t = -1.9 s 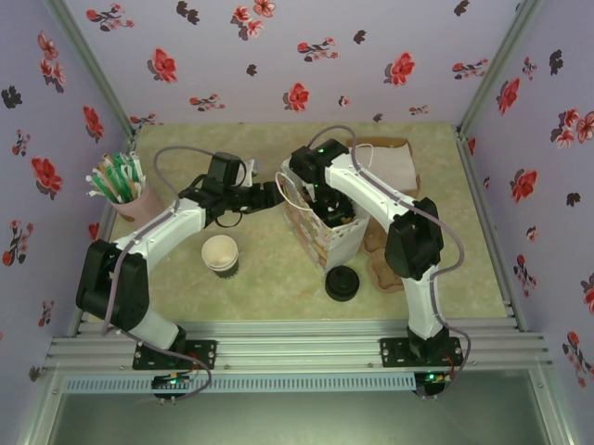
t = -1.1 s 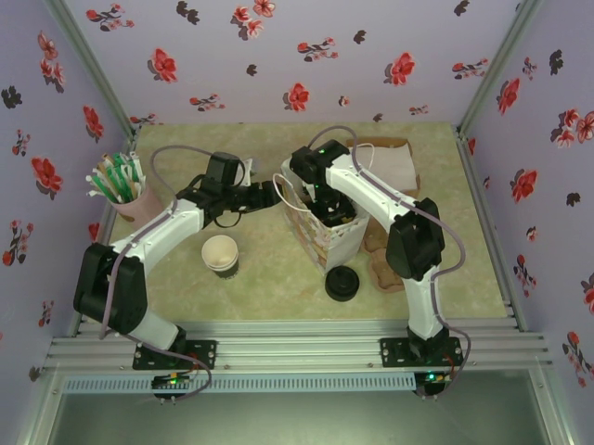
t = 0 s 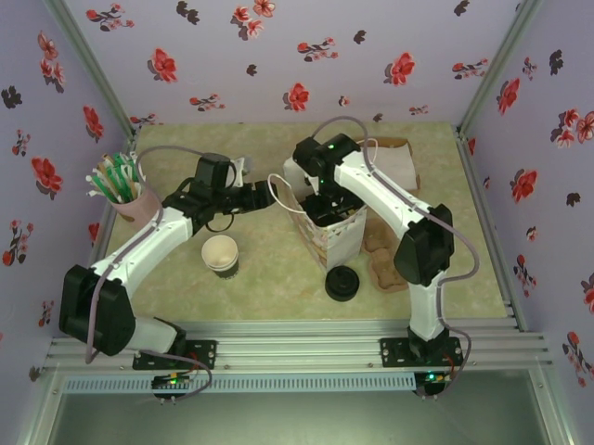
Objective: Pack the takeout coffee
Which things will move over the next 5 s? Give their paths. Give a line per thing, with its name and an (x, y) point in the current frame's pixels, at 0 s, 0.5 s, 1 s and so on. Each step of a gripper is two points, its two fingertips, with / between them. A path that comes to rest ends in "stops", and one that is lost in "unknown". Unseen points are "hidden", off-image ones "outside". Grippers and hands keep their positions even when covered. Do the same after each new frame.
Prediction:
white paper bag with handles: (322, 215) (327, 215) (328, 217) (326, 216) (321, 209) (321, 205) (319, 203) (318, 202) (315, 202) stops
coffee cup with black lid: (328, 223) hidden hidden hidden (323, 217) hidden (320, 215) (319, 215) (318, 216) stops
robot's left gripper: (260, 199)/(277, 194) (259, 198)/(277, 192) (258, 198)/(276, 193) (258, 198)/(276, 193) (260, 198)/(278, 193) (261, 200)/(279, 196) (261, 202)/(279, 198) (261, 202)/(279, 198) (260, 200)/(278, 196) (253, 198)/(272, 194) (242, 196)/(262, 192)
robot's right gripper: (315, 227)/(346, 214) (316, 218)/(349, 206) (315, 215)/(349, 203) (315, 210)/(349, 200) (312, 208)/(345, 198) (308, 198)/(342, 190) (310, 199)/(338, 193) (309, 194)/(337, 188) (310, 184)/(341, 179) (311, 171)/(344, 167) (331, 174)/(366, 170)

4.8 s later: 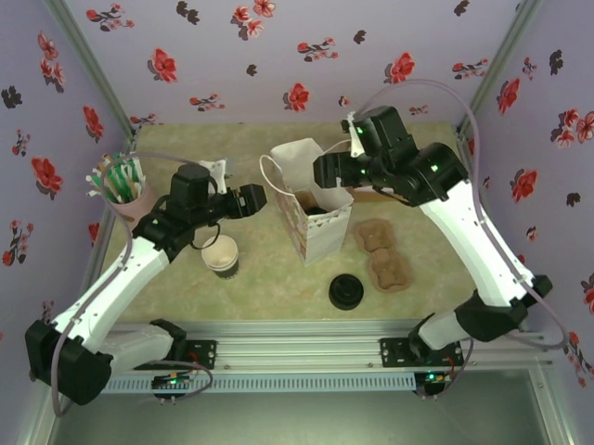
robot's left gripper: (247, 196)/(266, 193) (234, 195)/(256, 192) (225, 206)/(251, 202) (241, 219)/(266, 213) (246, 221)/(271, 214) (241, 214)/(267, 208) (203, 190)/(233, 180) (146, 177)/(181, 162) (116, 173)/(139, 161) (113, 181)/(124, 175) (112, 184)/(123, 178)
robot's right gripper: (320, 170)/(354, 166) (349, 183)/(386, 179) (381, 201)/(413, 201) (378, 212)/(397, 219) (363, 209)/(376, 216) (349, 212)/(362, 219) (361, 215)/(378, 223) (368, 203)/(392, 209) (364, 195)/(390, 200) stops

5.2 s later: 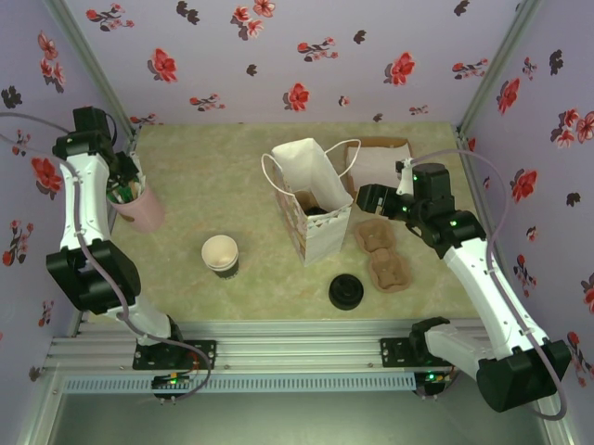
green wrapped straw: (122, 186) (122, 186) (122, 185) (120, 179) (120, 167) (149, 148) (231, 142) (271, 150) (296, 168) (295, 183) hidden
robot's left gripper: (115, 184)/(125, 179) (117, 182)/(122, 179) (120, 180)/(120, 180) (110, 168)/(111, 168) (99, 157)/(99, 157) (135, 149)/(135, 149) (214, 143)/(214, 143) (267, 149)/(267, 149) (290, 155)/(290, 155) (293, 168)/(299, 170) (286, 152)/(315, 161)
robot's right gripper: (362, 194)/(387, 199) (362, 194)/(387, 199) (362, 194)/(387, 199) (362, 194)/(388, 200) (376, 187)/(403, 194) (387, 184)/(412, 193) (388, 187)/(412, 198) (388, 190)/(412, 202) (386, 192)/(410, 205) (380, 193)/(404, 206) (380, 193)/(404, 206)

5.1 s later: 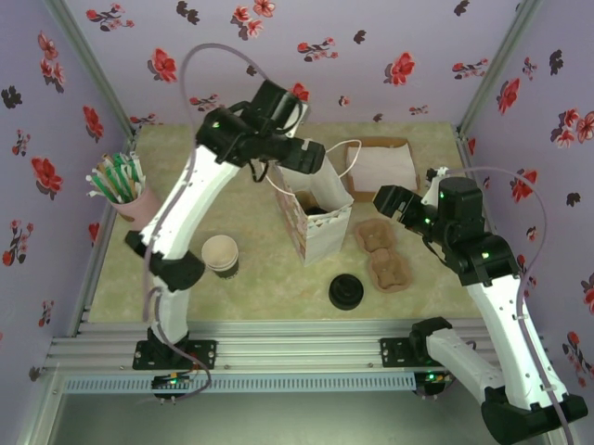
coffee cup with black lid: (316, 218) (316, 218) (316, 218) (311, 218) (307, 218) stops
robot's left gripper: (280, 147)/(315, 158) (232, 170)/(270, 179) (227, 215)/(259, 212) (244, 209)/(266, 202) (246, 206)/(266, 199) (247, 196)/(267, 188) (226, 164)/(250, 152) (249, 147)/(271, 137) (257, 152)/(279, 143) stops
robot's right gripper: (380, 194)/(404, 207) (383, 209)/(408, 222) (376, 216)/(401, 229) (357, 211)/(380, 221) (341, 218)/(364, 226) (336, 223)/(360, 230) (362, 183)/(387, 190) (363, 155)/(380, 158) (371, 164)/(385, 166) stops

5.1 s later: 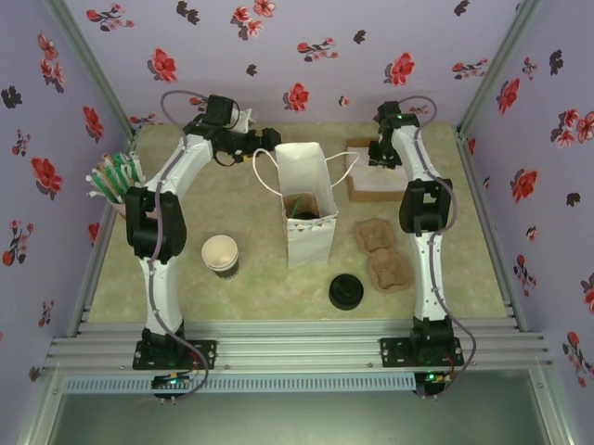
white paper napkin: (381, 169) (381, 169) (381, 169) (381, 168) (381, 168) (382, 166) (387, 149) (394, 120) (347, 124) (287, 137) (290, 154)
robot's left gripper: (259, 154)/(281, 146) (259, 155)/(281, 147) (259, 156)/(281, 147) (259, 156)/(281, 147) (259, 155)/(281, 147) (258, 156)/(280, 147) (245, 145)/(269, 137) (225, 138)/(250, 133) (208, 143)/(235, 145) (203, 149)/(229, 153) (216, 151)/(238, 153)
robot's right gripper: (374, 166)/(383, 167) (372, 168)/(385, 171) (373, 172)/(382, 173) (374, 167)/(380, 168) (375, 163)/(381, 164) (378, 160)/(379, 160) (393, 133)/(393, 133) (403, 117)/(404, 117) (382, 107)/(383, 107) (293, 131)/(293, 132) (299, 161)/(299, 161)

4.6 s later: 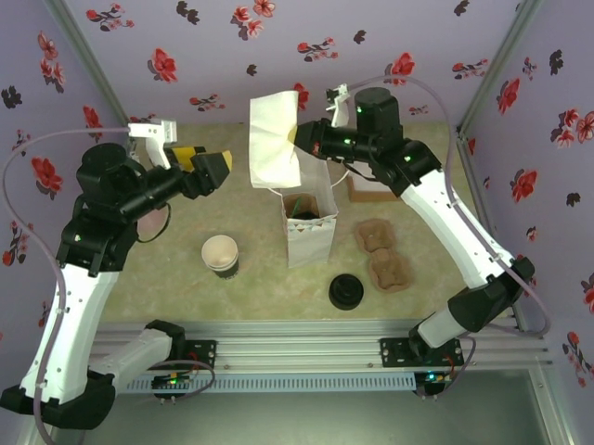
white paper napkin: (275, 140) (293, 158) (305, 173) (304, 181) (303, 184) stops
robot's left gripper: (205, 149)/(229, 153) (218, 151)/(240, 153) (224, 154)/(245, 155) (226, 156)/(247, 157) (225, 159)/(247, 159) (223, 163)/(247, 162) (205, 170)/(232, 172) (178, 194)/(209, 195) (184, 201)/(216, 194) (150, 204)/(183, 188) (149, 223)/(179, 205)
robot's right gripper: (291, 137)/(291, 137) (306, 165)/(307, 165) (321, 172)/(321, 172) (312, 178)/(312, 178) (301, 190)/(301, 190) (295, 189)/(305, 188) (300, 176)/(324, 174) (333, 194)/(367, 187) (355, 207)/(392, 203) (412, 182)/(445, 196) (429, 195)/(456, 216)

